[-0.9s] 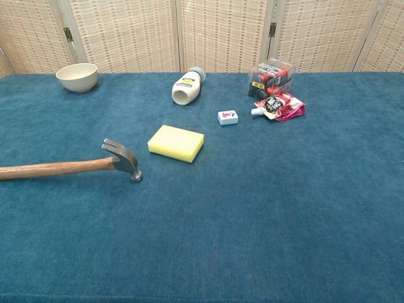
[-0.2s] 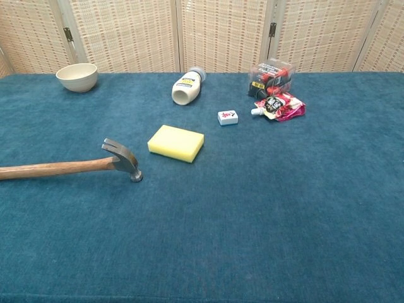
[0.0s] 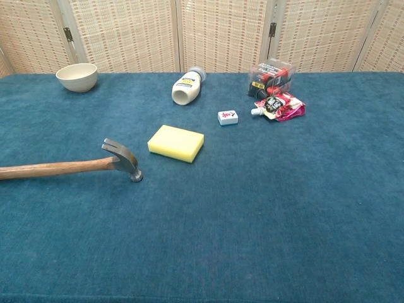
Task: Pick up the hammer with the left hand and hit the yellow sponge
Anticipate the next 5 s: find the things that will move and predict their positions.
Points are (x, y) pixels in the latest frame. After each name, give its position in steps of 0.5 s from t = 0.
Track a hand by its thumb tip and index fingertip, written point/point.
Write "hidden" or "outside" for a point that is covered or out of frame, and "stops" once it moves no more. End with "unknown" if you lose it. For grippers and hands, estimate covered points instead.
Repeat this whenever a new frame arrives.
claw hammer with wooden handle: (77, 166) (77, 166) (77, 166) (77, 166) (77, 166) (77, 166) (77, 166) (76, 166) (82, 142) (93, 114) (115, 115)
five-fingered robot hand: outside (23, 162)/(46, 116) (35, 171)/(58, 126) (58, 180)/(78, 142) (75, 182)/(91, 155) (83, 177)/(98, 161) (85, 174)/(98, 161) (83, 171)/(94, 161) (88, 147)/(99, 140) (103, 119)/(116, 121) (128, 121)/(138, 127)

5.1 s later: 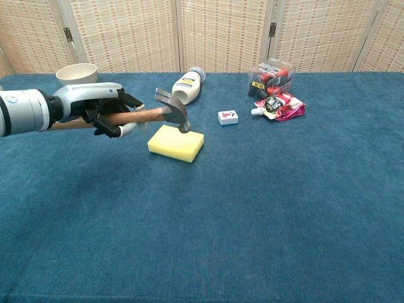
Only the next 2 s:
claw hammer with wooden handle: (122, 117) (104, 118) (104, 129) (87, 119) (77, 133)
five-fingered robot hand: (135, 124)/(144, 131) (121, 124)/(129, 130) (122, 135)/(125, 143) (104, 125)/(109, 132) (93, 141)/(97, 150)

